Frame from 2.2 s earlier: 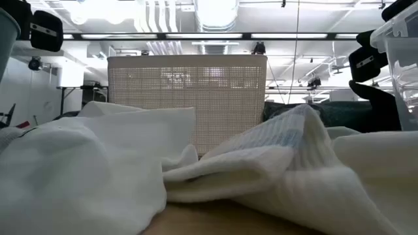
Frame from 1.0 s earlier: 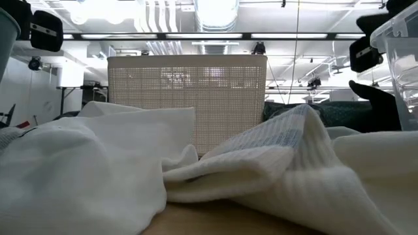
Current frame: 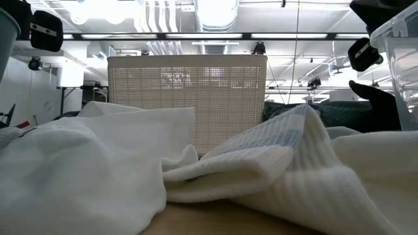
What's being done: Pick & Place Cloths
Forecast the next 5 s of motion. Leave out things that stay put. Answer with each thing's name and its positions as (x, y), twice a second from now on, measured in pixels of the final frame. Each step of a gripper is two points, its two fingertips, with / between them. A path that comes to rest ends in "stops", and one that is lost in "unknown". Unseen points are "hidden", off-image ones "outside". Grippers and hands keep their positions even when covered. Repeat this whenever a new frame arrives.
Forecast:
white sock with blue stripe: (307, 173) (307, 173) (307, 173) (307, 173) (310, 176) (316, 182) (325, 131) (321, 76) (345, 39) (401, 29) (413, 42)
right gripper: (379, 0)/(351, 5) outside (276, 22)/(251, 1) (271, 54)/(249, 23) (282, 108)/(264, 81) (307, 164)/(292, 152) (293, 84)/(284, 79) outside outside outside outside

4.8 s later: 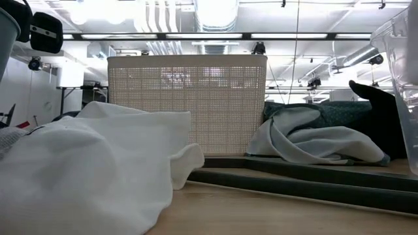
right gripper: outside outside outside outside outside outside outside outside outside (270, 18)/(278, 8) (212, 39)/(212, 12)

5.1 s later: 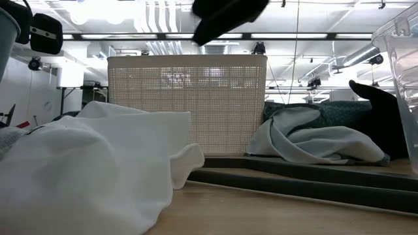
plain white cloth: (93, 168) (93, 168) (93, 170) (136, 148) (274, 23) (362, 2) hidden hidden hidden hidden hidden
right gripper: (197, 44)/(196, 13) (160, 101)/(165, 95) (168, 142)/(172, 136) (206, 121)/(209, 117) outside outside outside outside outside outside outside

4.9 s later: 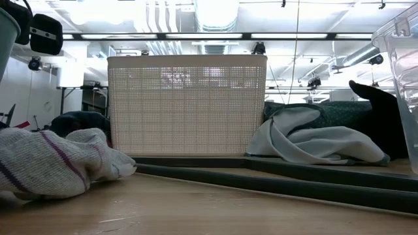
gray cloth with purple stripes: (57, 163) (57, 163) (57, 163) (57, 163) (57, 163) (57, 163) (59, 171) (121, 124) (199, 64) (278, 3) hidden
right gripper: outside outside outside outside outside (100, 76)/(123, 89) (65, 156)/(74, 153) outside outside outside outside

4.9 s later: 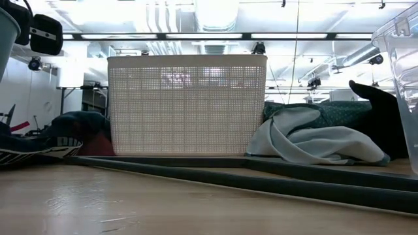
right gripper: outside outside outside outside outside outside outside outside outside (366, 11)/(362, 8) (350, 22)/(346, 16)

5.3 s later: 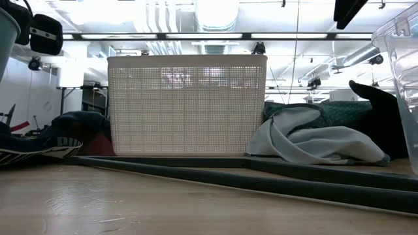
right gripper: (340, 28)/(336, 20) (335, 26)/(331, 15) (333, 27)/(330, 15) (317, 39)/(312, 33) (317, 54)/(311, 50) (321, 68)/(317, 65) (329, 94)/(326, 91) (339, 119)/(335, 115) (341, 122)/(336, 119) (336, 116)/(333, 114) (336, 116)/(333, 114)

